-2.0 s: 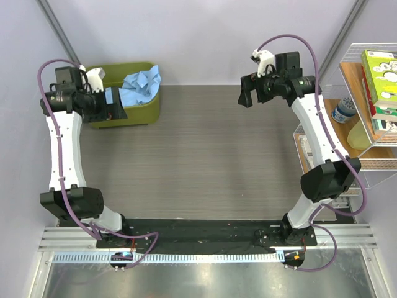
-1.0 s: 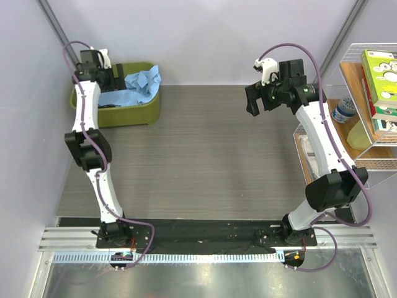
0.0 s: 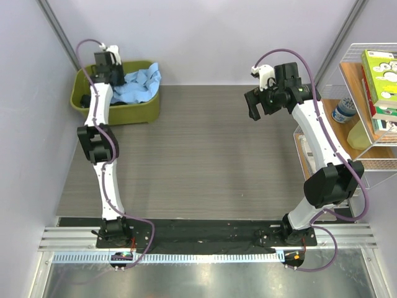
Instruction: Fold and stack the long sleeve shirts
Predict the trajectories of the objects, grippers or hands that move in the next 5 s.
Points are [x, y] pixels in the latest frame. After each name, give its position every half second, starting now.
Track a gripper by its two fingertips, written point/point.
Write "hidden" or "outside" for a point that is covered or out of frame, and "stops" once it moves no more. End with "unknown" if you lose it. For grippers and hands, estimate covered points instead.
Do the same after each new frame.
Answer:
light blue long sleeve shirt: [133, 86] [135, 55] [186, 65] [211, 69] [210, 88] [201, 123] [185, 152] [184, 153] [184, 153] [184, 153] [196, 147]
robot's left gripper: [122, 79]/[123, 79] outside outside outside outside [207, 58]/[208, 58] [183, 125]/[198, 139] [141, 148]/[156, 152] [166, 112]/[181, 118] [184, 127]/[193, 132] [164, 145]/[164, 145]
robot's right gripper: [250, 116]/[269, 105] [245, 115]/[263, 106] [243, 113]/[261, 105] [248, 110]/[266, 104] [248, 110]/[267, 104] [250, 114]/[269, 109] [247, 128]/[264, 123] [215, 157]/[226, 147] [209, 146]/[221, 142] [208, 146]/[214, 144] [235, 115]/[236, 115]

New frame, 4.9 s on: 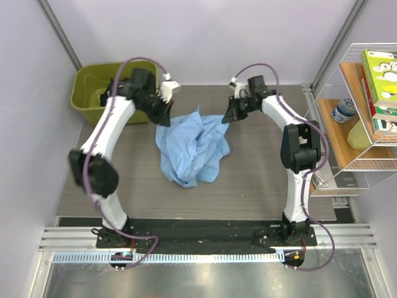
light blue long sleeve shirt: [192, 146] [208, 150] [213, 147] [216, 141] [222, 152] [224, 157] [213, 152] [198, 171] [191, 181] stops
robot's left gripper: [172, 125]/[172, 126] [172, 142]/[184, 154] [215, 123]/[228, 134] [178, 119]/[178, 119] [169, 139]/[184, 150] [227, 124]/[241, 136] [198, 118]/[199, 118] [145, 179]/[151, 184] [148, 143]/[161, 153] [149, 142]/[160, 152] [157, 155]/[157, 157]
robot's right gripper: [224, 122]/[224, 122] [239, 142]/[239, 142] [244, 154]/[245, 154] [247, 121]/[248, 121] [256, 169]/[256, 169] [254, 163]/[255, 163] [255, 160]/[256, 160] [258, 157]/[259, 157] [246, 142]/[256, 135] [231, 149]/[239, 145] [237, 150]/[237, 150]

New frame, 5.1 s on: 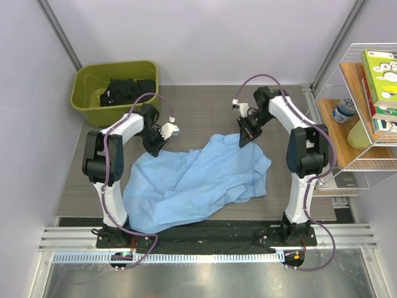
light blue long sleeve shirt: [191, 181] [203, 85] [218, 117] [218, 132] [217, 134] [216, 135] [216, 135] [216, 138] stops
robot's left gripper: [157, 156]/[157, 156] [161, 50]/[161, 50] [150, 135]/[156, 142] [153, 146]/[160, 156] [155, 152]/[160, 157] [151, 158]/[157, 164] [150, 157]/[156, 162] [182, 119]/[192, 134] [193, 152]/[198, 165] [207, 159]/[209, 175] [199, 193]/[199, 193]
robot's right gripper: [241, 146]/[241, 146] [264, 64]/[265, 64] [263, 151]/[275, 136] [259, 154]/[268, 147] [255, 126]/[268, 125] [255, 130]/[265, 130] [253, 123]/[253, 123] [235, 159]/[235, 159] [234, 163]/[234, 162] [214, 165]/[214, 164] [233, 166]/[243, 150]

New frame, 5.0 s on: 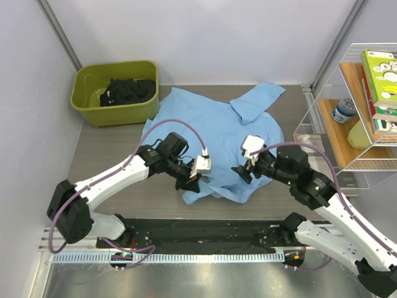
light blue long sleeve shirt: [216, 140] [215, 143] [211, 148] [214, 159] [218, 161] [222, 164] [221, 168] [217, 170] [216, 170] [219, 176] [215, 179]
robot's left gripper: [200, 191]/[200, 192] [192, 207]/[191, 207] [190, 206]/[182, 220] [171, 159]/[173, 168] [159, 179]/[160, 182] [159, 171]/[160, 175] [151, 182]/[152, 185] [149, 176]/[153, 188] [153, 164]/[157, 172] [159, 183]/[161, 189] [150, 189]/[156, 201]
robot's right gripper: [231, 167]/[241, 149] [253, 177]/[257, 172] [260, 190]/[263, 184] [259, 180]/[263, 174] [274, 181]/[278, 175] [268, 164]/[272, 158] [262, 170]/[266, 165] [251, 141]/[258, 137] [254, 134]/[261, 133] [266, 158]/[272, 156] [259, 148]/[267, 146]

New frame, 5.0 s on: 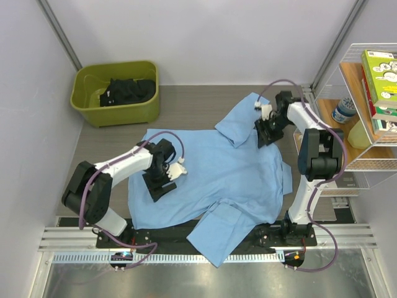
light blue long sleeve shirt: [215, 179] [215, 179] [215, 179] [214, 179] [214, 179] [214, 179] [212, 176] [216, 163] [218, 161] [213, 174] [212, 176]
robot's left gripper: [150, 189]/[156, 201] [159, 145]/[172, 162] [149, 135]/[166, 150] [148, 151]/[162, 166] [149, 149]/[164, 164] [148, 148]/[163, 163] [148, 149]/[162, 164] [151, 156]/[162, 170] [159, 166]/[167, 177] [144, 187]/[147, 197] [151, 165]/[158, 184]
robot's right gripper: [259, 148]/[266, 145] [253, 122]/[262, 122] [250, 117]/[254, 118] [249, 101]/[249, 101] [240, 109]/[253, 111] [240, 123]/[249, 127] [240, 120]/[240, 120] [243, 87]/[244, 87] [248, 111]/[248, 111] [248, 138]/[252, 139] [246, 111]/[262, 110]

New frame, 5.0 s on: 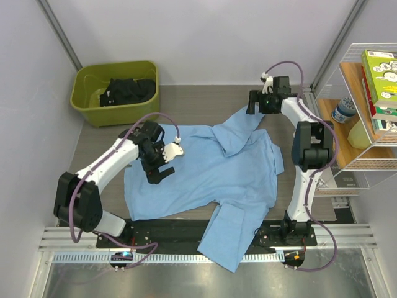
light blue long sleeve shirt: [212, 176] [211, 175] [212, 168] [209, 168] [209, 168] [208, 168] [208, 170] [209, 175] stops
robot's left gripper: [152, 164]/[158, 183] [154, 157]/[162, 176] [156, 154]/[166, 172] [156, 154]/[167, 170] [152, 155]/[166, 169] [152, 155]/[164, 167] [153, 162]/[162, 172] [155, 174]/[163, 185] [147, 132]/[158, 140] [151, 142]/[161, 150] [150, 142]/[161, 151]
robot's right gripper: [246, 113]/[263, 112] [250, 117]/[250, 117] [257, 50]/[258, 50] [235, 41]/[235, 41] [194, 66]/[209, 52] [244, 104]/[254, 94] [252, 154]/[257, 151] [259, 157]/[266, 153] [263, 128]/[268, 126] [251, 134]/[259, 132] [248, 138]/[248, 137]

